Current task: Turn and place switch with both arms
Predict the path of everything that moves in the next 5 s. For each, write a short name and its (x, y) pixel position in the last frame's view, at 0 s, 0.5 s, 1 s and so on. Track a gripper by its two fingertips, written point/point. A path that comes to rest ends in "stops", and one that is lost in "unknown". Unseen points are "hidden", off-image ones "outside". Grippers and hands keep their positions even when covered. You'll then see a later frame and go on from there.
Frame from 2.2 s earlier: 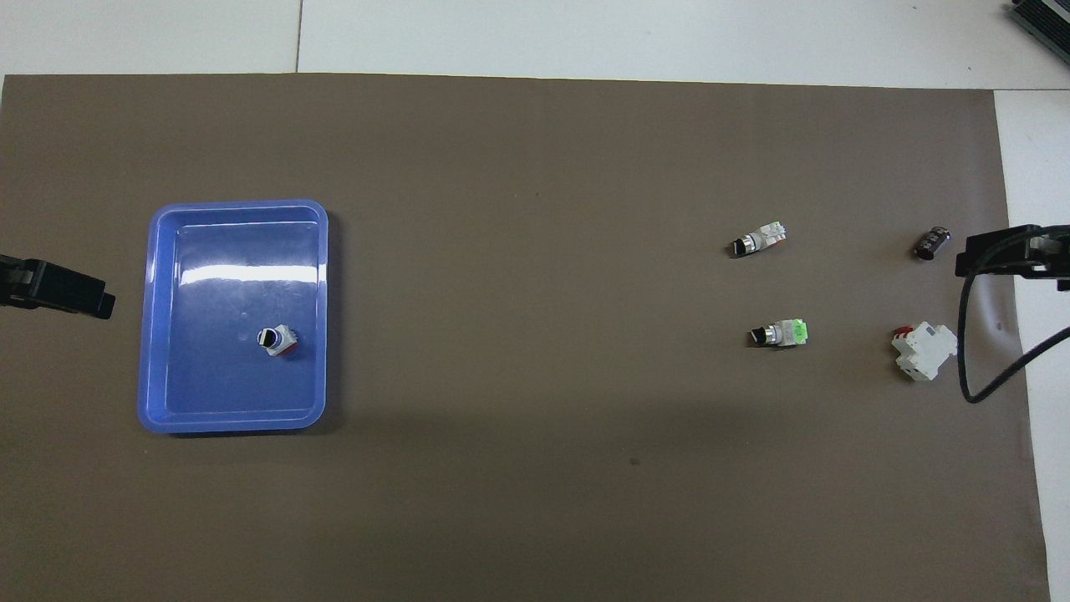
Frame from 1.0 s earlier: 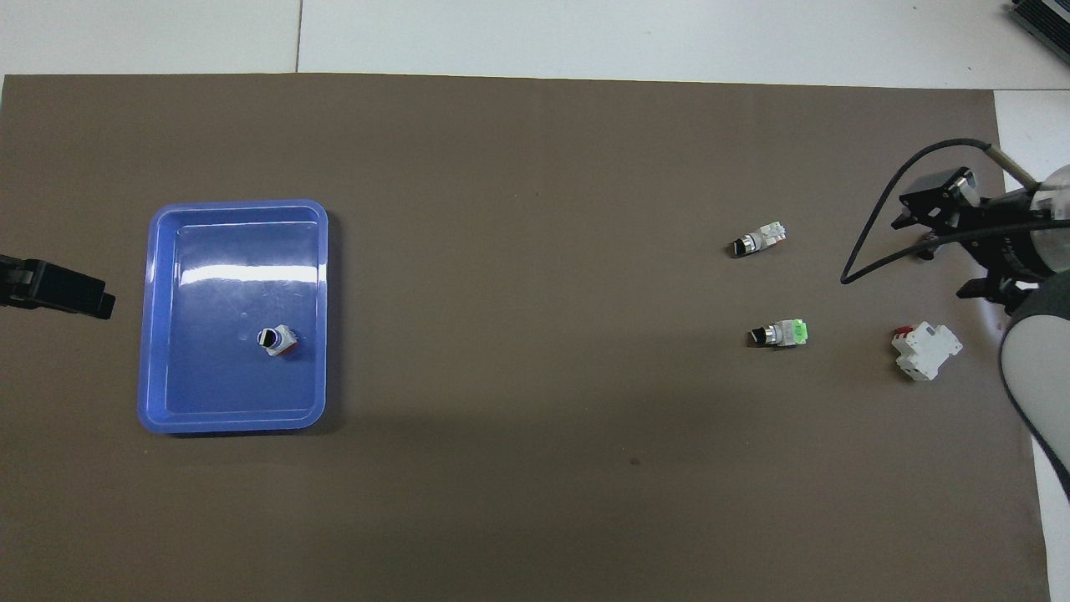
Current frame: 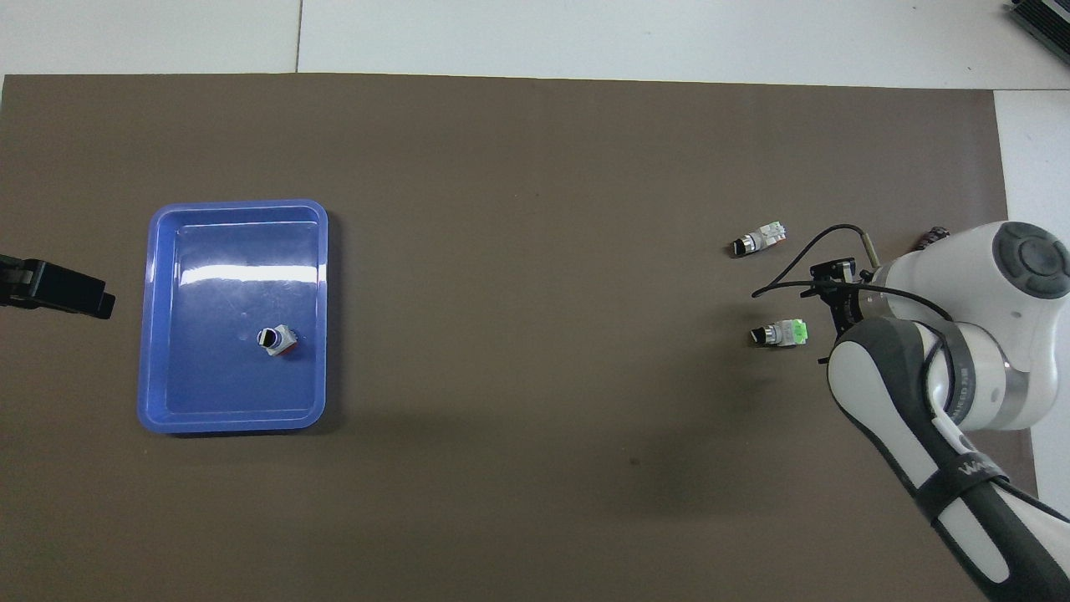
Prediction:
green and white selector switch: (781, 333) (781, 333) (779, 335) (769, 347) (749, 325) (645, 292) (532, 285) (486, 288) (457, 304) (448, 311) (449, 311)
robot's left gripper: (101, 306)/(6, 294) (101, 306)/(6, 294) (101, 306)/(6, 294) (101, 306)/(6, 294) (101, 306)/(6, 294) (103, 306)/(7, 294) (128, 306)/(35, 293) (249, 303)/(166, 320) (323, 261)/(261, 325) (393, 278)/(350, 344) (421, 291)/(391, 346)
robot's right gripper: (824, 358)/(808, 297) (805, 365)/(795, 306) (798, 355)/(790, 308) (782, 353)/(773, 329) (764, 341)/(753, 314) (648, 314)/(640, 279) (511, 310)/(508, 270) (474, 314)/(472, 273) (451, 334)/(447, 293) stops

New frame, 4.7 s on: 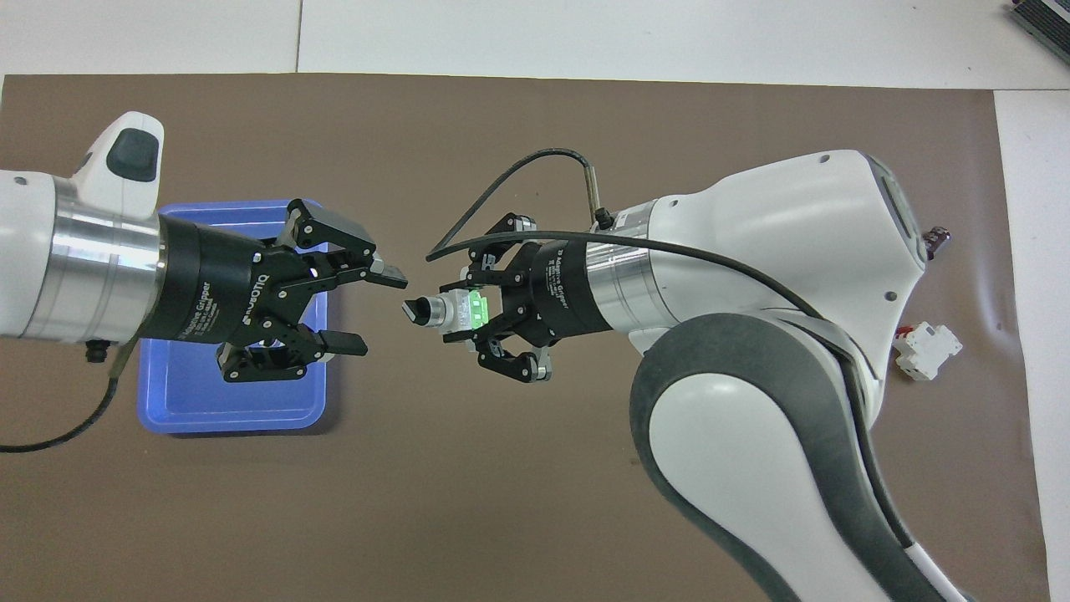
robot's left gripper: (399, 281)/(365, 341) (420, 293)/(392, 346) (421, 285)/(406, 316) (427, 287)/(413, 316) (422, 299)/(418, 308) (422, 301)/(417, 307) (423, 303)/(417, 305) (423, 304)/(417, 304) (422, 309)/(415, 308) (416, 318)/(410, 316) (415, 320)/(409, 316)

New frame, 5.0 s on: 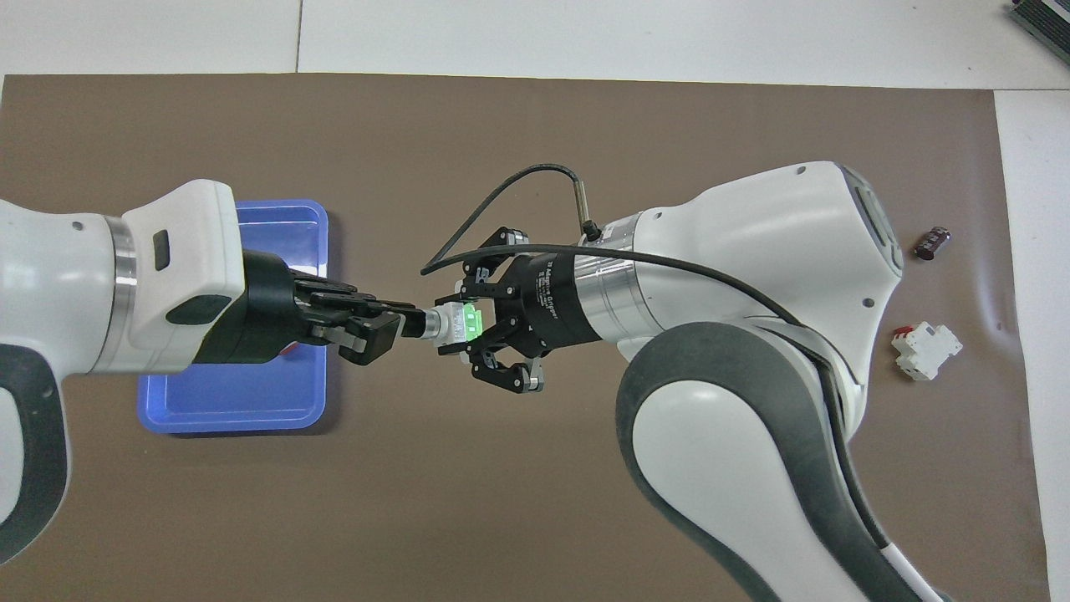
green and white selector switch: (445, 323) (440, 326) (433, 336) (379, 321) (271, 306) (234, 300) (228, 279) (238, 298) (253, 311) (259, 310) (263, 309)
robot's left gripper: (415, 320)/(409, 316) (410, 323)/(405, 318) (396, 331)/(392, 326) (352, 318)/(347, 313) (221, 299)/(216, 294) (213, 294)/(210, 288) (210, 275)/(209, 268) (233, 305)/(232, 299) (245, 309)/(244, 303) (248, 310)/(247, 300) (246, 333)/(239, 274)
robot's right gripper: (445, 348)/(442, 307) (441, 351)/(438, 310) (466, 361)/(460, 266) (537, 352)/(521, 255) (682, 285)/(635, 205) (893, 256)/(813, 221) (1058, 269)/(968, 251) (1067, 279)/(975, 269) stops

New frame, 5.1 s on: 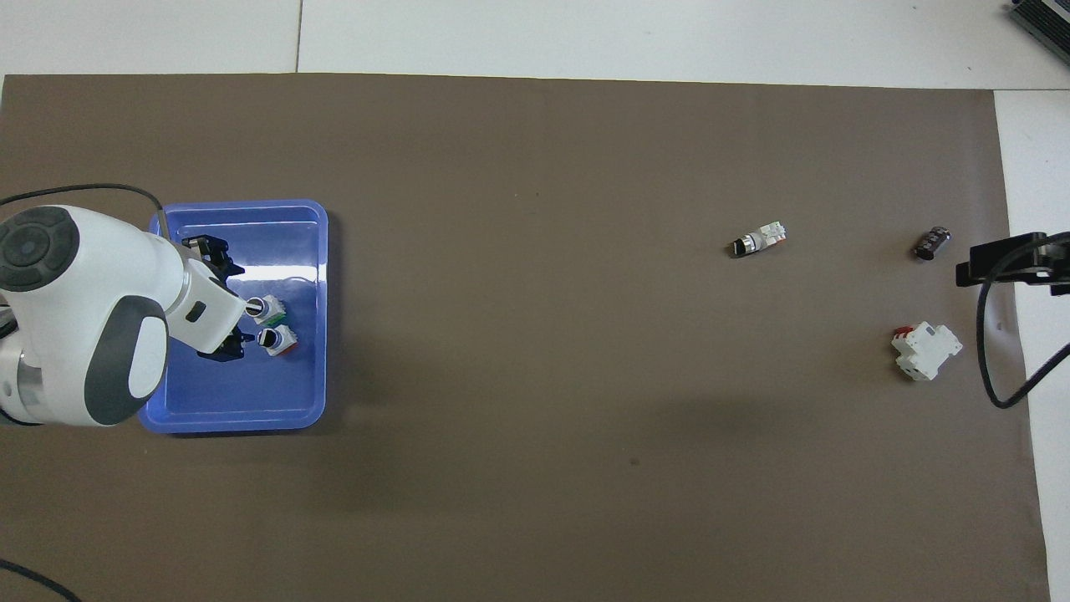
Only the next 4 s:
robot's left gripper: (246, 337)/(236, 276) (250, 352)/(211, 305) (213, 357)/(159, 318) (170, 309)/(88, 286) (150, 284)/(60, 268) (133, 292)/(40, 278) (134, 292)/(39, 279) (128, 293)/(33, 280) (122, 277)/(25, 268)

